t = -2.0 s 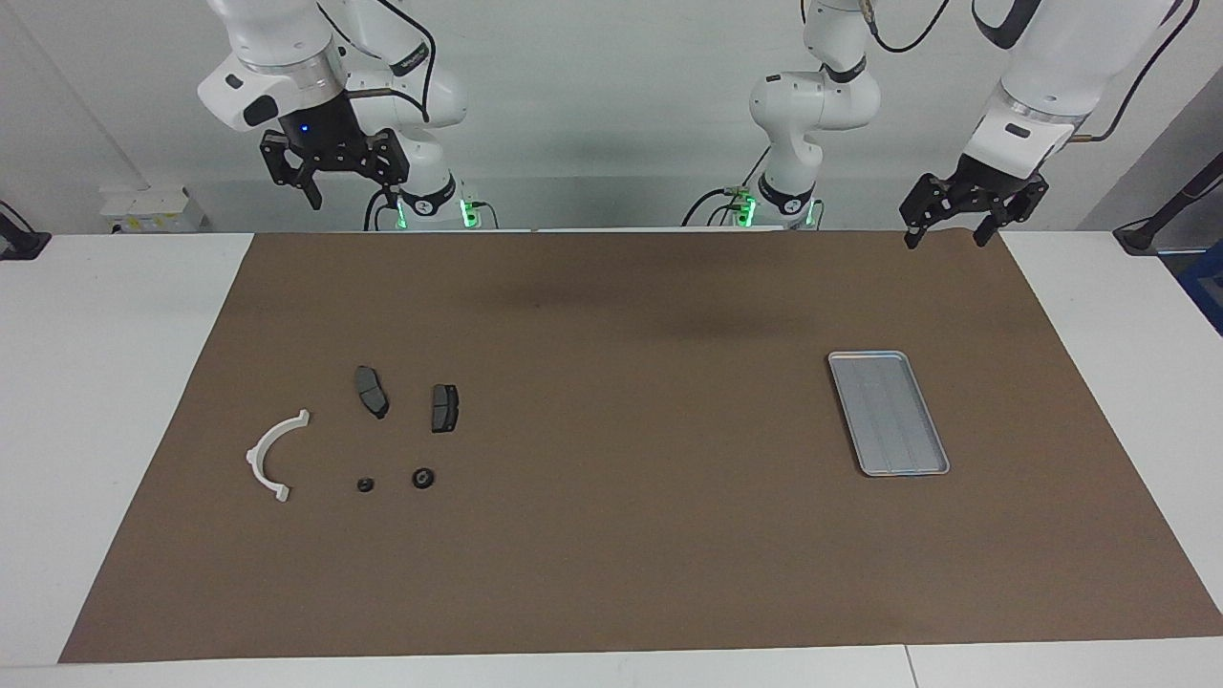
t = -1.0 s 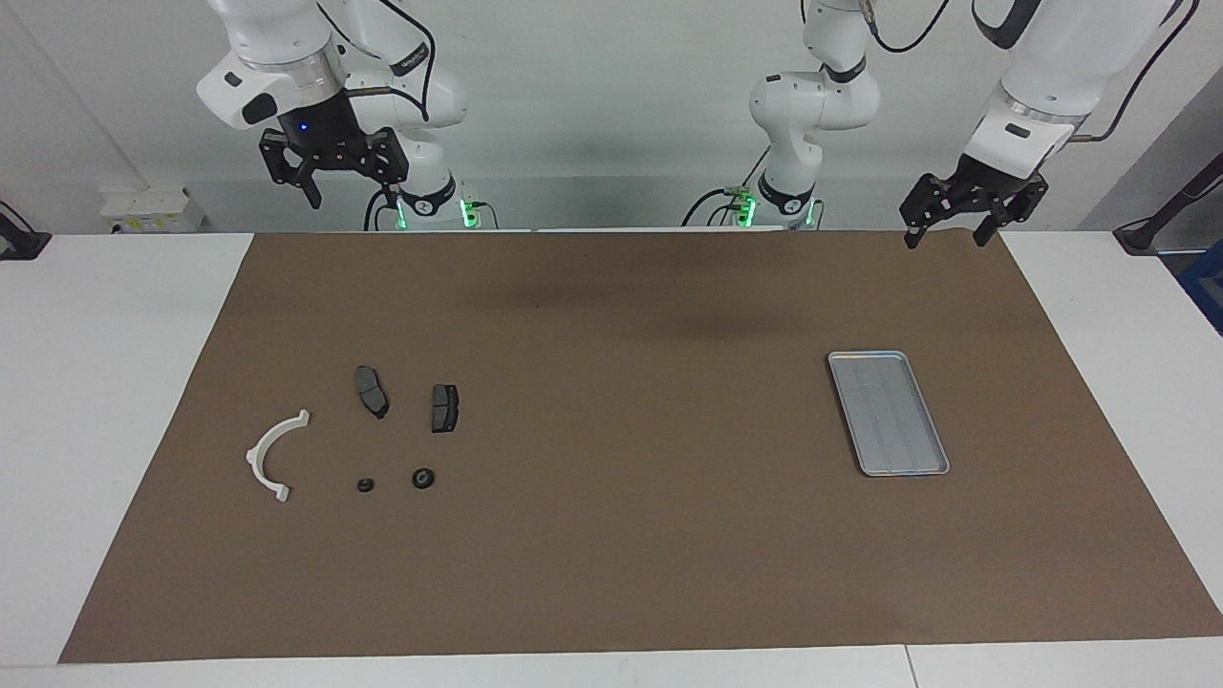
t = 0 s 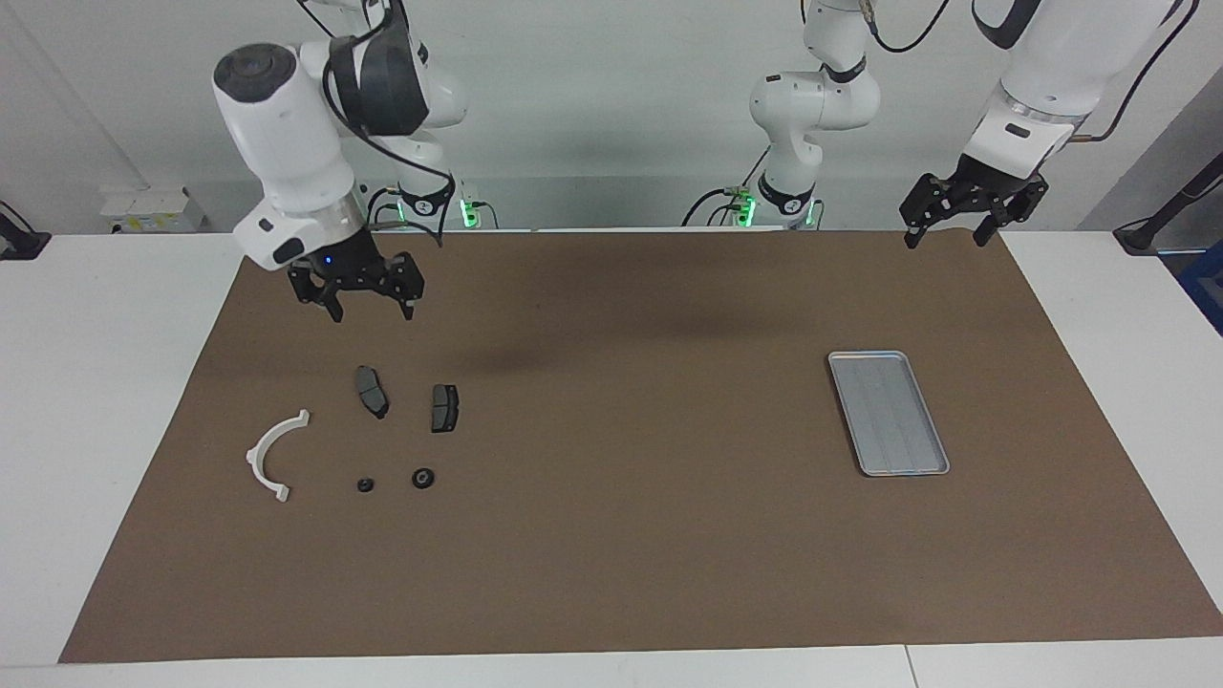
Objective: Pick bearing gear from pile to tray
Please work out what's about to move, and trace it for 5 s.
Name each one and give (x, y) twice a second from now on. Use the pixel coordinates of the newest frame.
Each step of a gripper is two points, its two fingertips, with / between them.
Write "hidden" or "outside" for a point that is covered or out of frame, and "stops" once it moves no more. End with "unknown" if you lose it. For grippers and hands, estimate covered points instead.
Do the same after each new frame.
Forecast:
larger black bearing gear: (422, 478) (422, 478) (422, 478) (422, 478) (422, 478) (424, 479) (421, 458) (529, 405) (658, 372) (665, 385) (659, 385)
robot's left gripper: (914, 243)/(979, 240) (918, 244)/(982, 240) (919, 245)/(983, 241) (914, 247)/(976, 243) (914, 247)/(976, 243) (920, 255)/(983, 251) (945, 268)/(1007, 262) (941, 290)/(1002, 284) (943, 303)/(1004, 296) (928, 325)/(987, 318) (925, 332)/(983, 325)
robot's right gripper: (342, 320)/(407, 318) (367, 416)/(425, 415) (375, 452)/(429, 461) (395, 465)/(442, 476) (401, 475)/(439, 483) (411, 479)/(430, 483) (404, 458)/(425, 463) (536, 391)/(555, 401) (645, 367)/(661, 377) (650, 384)/(665, 394) (648, 384)/(663, 394)

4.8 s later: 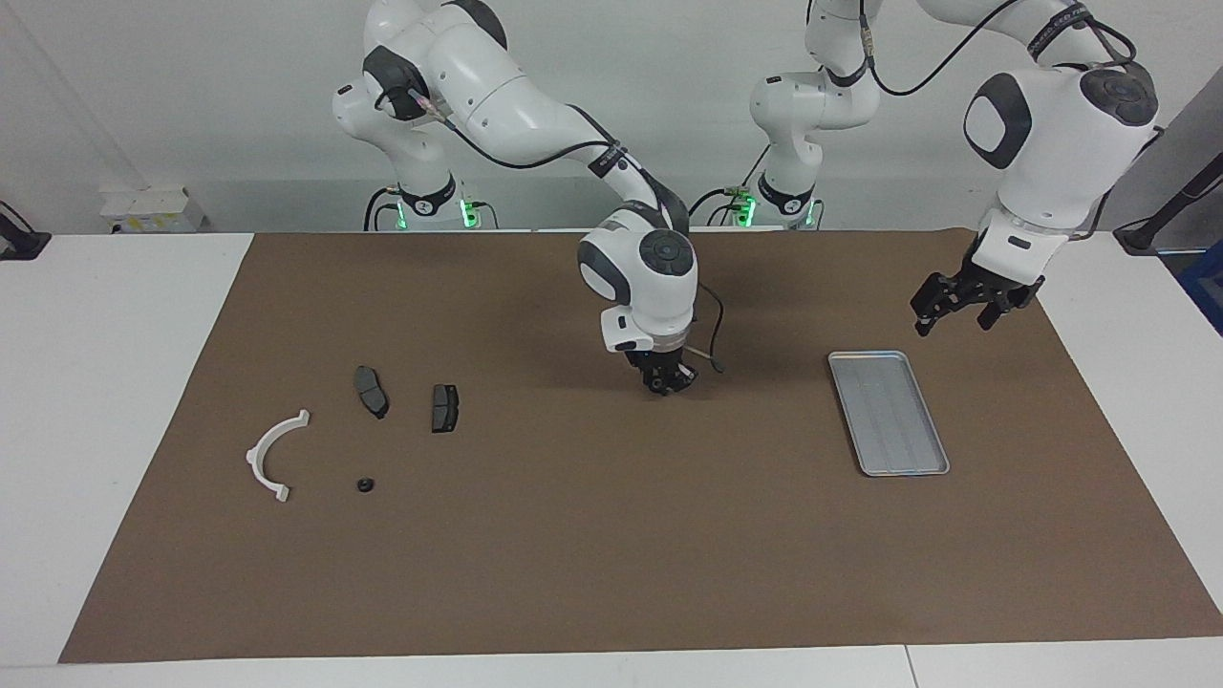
larger black bearing gear: (661, 386) (655, 384) (655, 384) (655, 384) (655, 384) (655, 384) (655, 384) (655, 384) (665, 386) (833, 385) (952, 373)
robot's left gripper: (926, 332)/(984, 325) (914, 332)/(973, 326) (768, 346)/(825, 336) (681, 391)/(733, 380) (641, 396)/(691, 382) (630, 393)/(677, 380) (635, 391)/(681, 378) (638, 386)/(675, 376) (652, 384)/(667, 379) (803, 391)/(821, 386) (976, 357)/(995, 353)
robot's right gripper: (649, 384)/(664, 394) (621, 378)/(655, 403) (472, 397)/(519, 428) (340, 437)/(388, 464) (342, 468)/(388, 492) (341, 476)/(379, 496) (347, 482)/(371, 495) (350, 484)/(365, 492) (352, 482)/(367, 490) (356, 466)/(372, 474) (434, 410)/(452, 417)

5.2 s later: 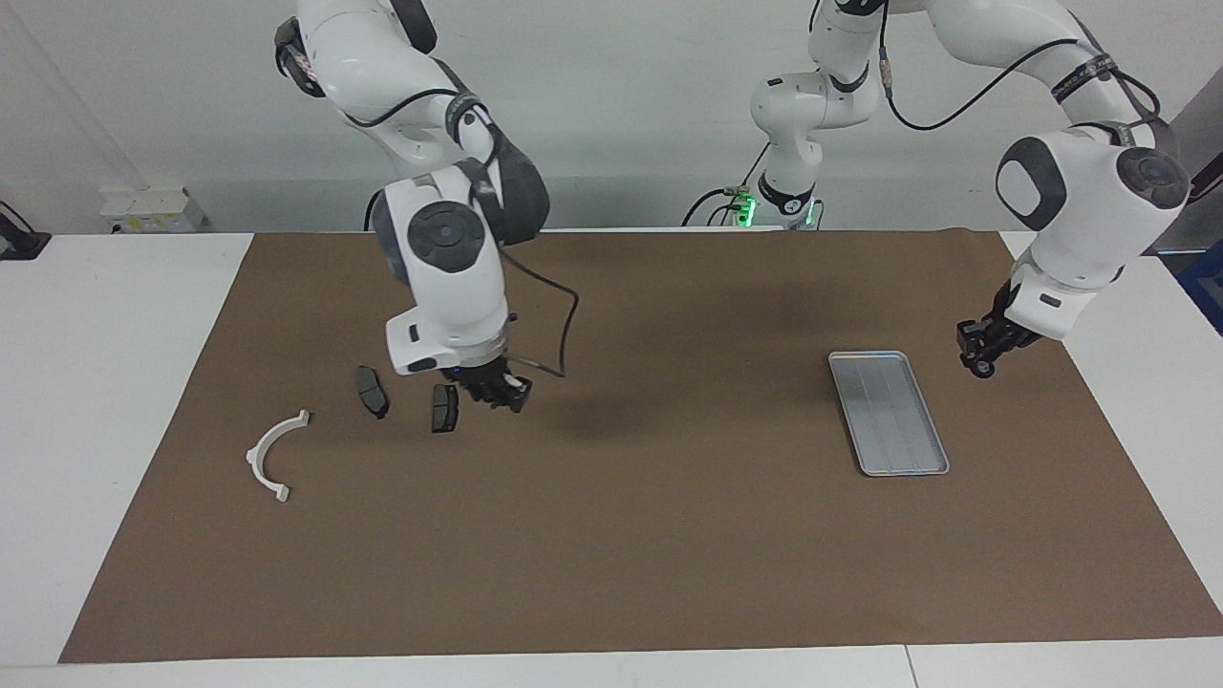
larger black bearing gear: (982, 369) (916, 360) (900, 366) (893, 376) (878, 386) stops
robot's left gripper: (963, 363)/(981, 360) (900, 354)/(917, 351) (889, 365)/(905, 362) (880, 376)/(895, 373) (866, 386)/(882, 383) (863, 384)/(878, 381) (835, 387)/(882, 377) (720, 397)/(772, 386) (683, 422)/(733, 410) (666, 419)/(714, 407) (667, 416)/(714, 404)
robot's right gripper: (493, 394)/(510, 403) (636, 368)/(651, 377) (673, 396)/(686, 405) (671, 405)/(684, 413) (662, 399)/(686, 414) (621, 396)/(662, 426) (517, 418)/(569, 442) (427, 437)/(487, 449) (337, 454)/(402, 453) (291, 440)/(361, 433) (264, 316)/(338, 313)

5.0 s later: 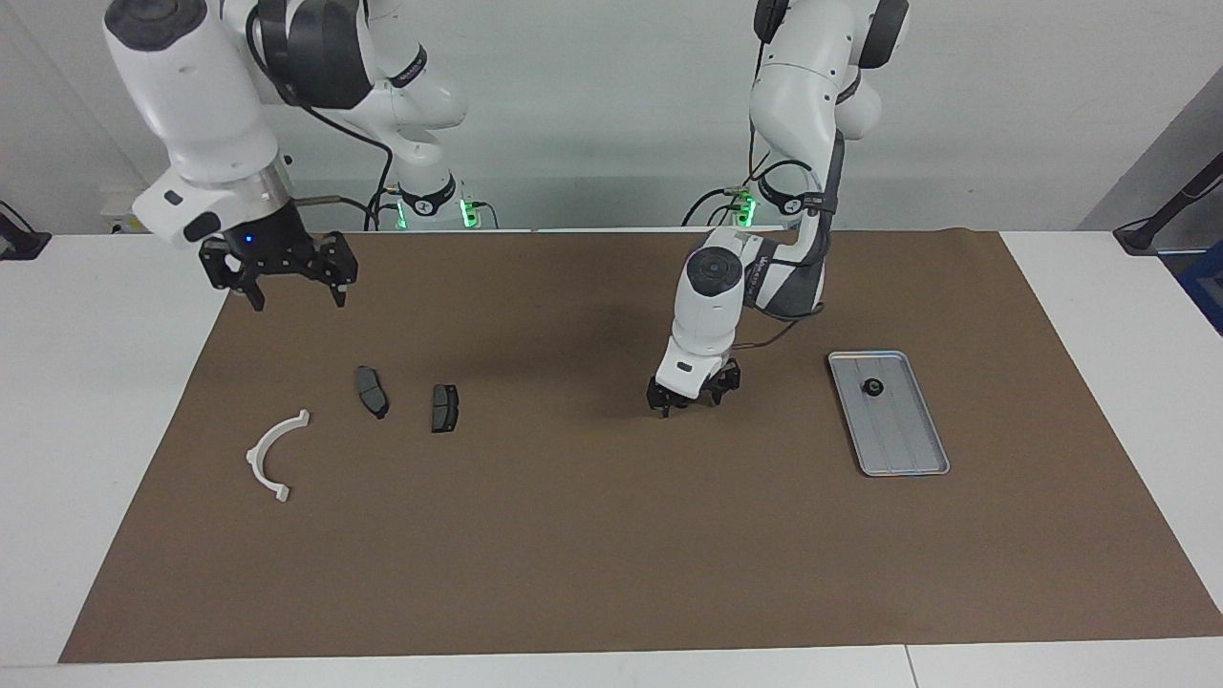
smaller black bearing gear: (680, 401) (680, 401) (678, 401) (790, 396) (868, 401) (911, 415) (900, 428) (889, 430) stops
robot's left gripper: (666, 416)/(713, 404) (660, 411)/(706, 399) (672, 408)/(693, 403) (757, 411)/(770, 407) (937, 383)/(951, 381) (911, 418)/(924, 417) (895, 432)/(908, 431) (886, 433)/(898, 431) (877, 428)/(914, 423) (985, 375)/(1044, 365) (1015, 304)/(1076, 293)
robot's right gripper: (263, 308)/(337, 305) (282, 234)/(355, 234) (303, 223)/(373, 223) stops

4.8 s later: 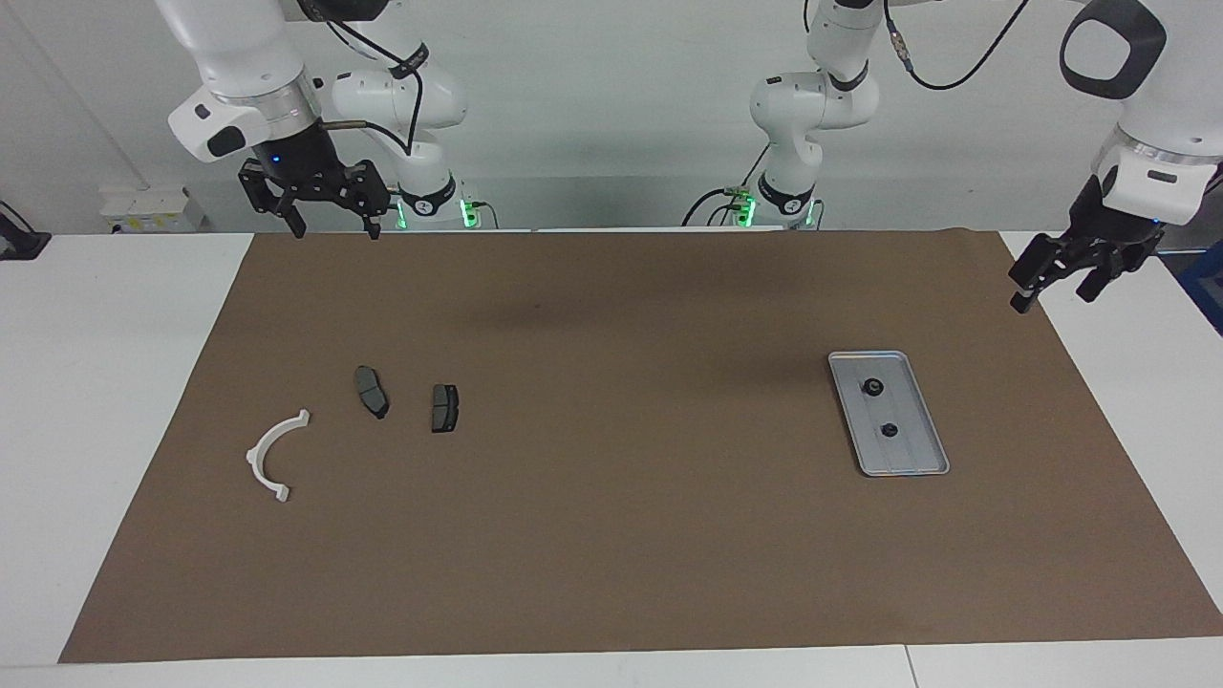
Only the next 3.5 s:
robot's left gripper: (1023, 308)/(1084, 297) (993, 308)/(1053, 298) (1009, 305)/(1068, 293) (984, 278)/(1042, 268) (954, 268)/(1013, 260) (948, 264)/(1007, 256) (942, 262)/(1002, 258) (932, 261)/(994, 258)

